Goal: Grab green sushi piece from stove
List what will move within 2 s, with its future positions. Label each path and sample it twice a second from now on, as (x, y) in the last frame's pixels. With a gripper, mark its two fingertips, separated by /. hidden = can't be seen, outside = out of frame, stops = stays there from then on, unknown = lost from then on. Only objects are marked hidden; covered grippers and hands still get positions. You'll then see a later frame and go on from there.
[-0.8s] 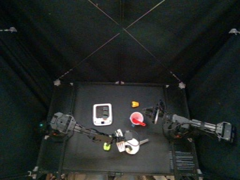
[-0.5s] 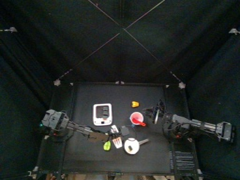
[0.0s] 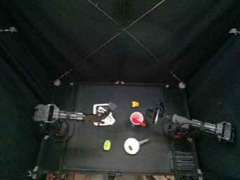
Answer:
white slotted spatula: (106, 116) (100, 106) stops
robot's left gripper: (109, 112)/(115, 118) (102, 105)/(109, 108) (104, 107)/(111, 110) stops

